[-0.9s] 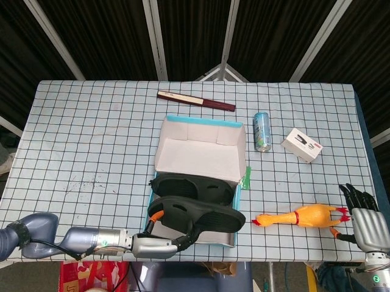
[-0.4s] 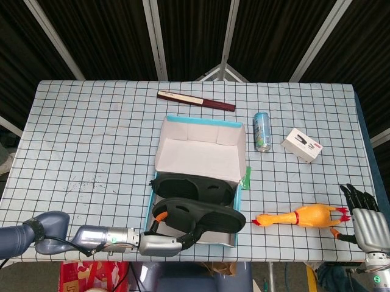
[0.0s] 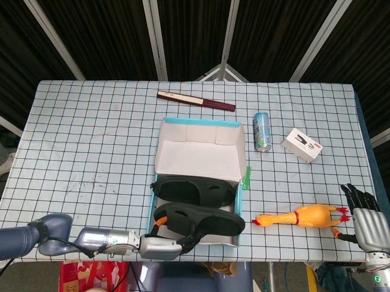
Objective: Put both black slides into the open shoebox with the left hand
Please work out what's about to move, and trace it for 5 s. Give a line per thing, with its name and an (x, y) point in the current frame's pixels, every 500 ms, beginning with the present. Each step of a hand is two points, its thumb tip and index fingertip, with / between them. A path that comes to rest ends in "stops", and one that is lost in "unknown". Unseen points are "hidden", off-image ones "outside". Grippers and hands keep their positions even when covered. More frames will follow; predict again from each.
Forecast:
black slide sandal: (199, 221) (191, 216) (188, 220) (187, 221) (186, 220) (186, 221) (191, 222) stops
blue and white shoebox: (197, 181) (195, 181) (193, 183) (192, 185) (191, 185) (191, 186) (194, 185) stops
left robot hand: (166, 218)/(193, 228) (160, 215)/(188, 221) (157, 219)/(185, 226) (157, 222)/(184, 226) (158, 222)/(185, 225) (157, 224)/(184, 227) (161, 225)/(191, 233) (162, 221)/(196, 231) (167, 216)/(194, 213) (173, 203)/(189, 190) (176, 195)/(187, 180)

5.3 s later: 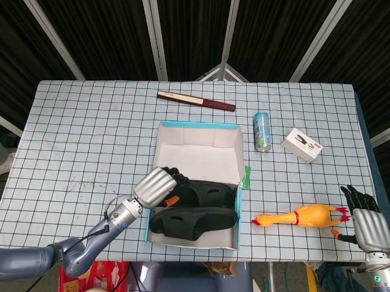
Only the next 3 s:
left robot hand: (178, 198)/(189, 184) (175, 202)/(186, 187) (172, 204)/(183, 189) (170, 204)/(182, 189) (167, 197)/(181, 181) (109, 192)/(116, 168) (40, 189)/(34, 160)

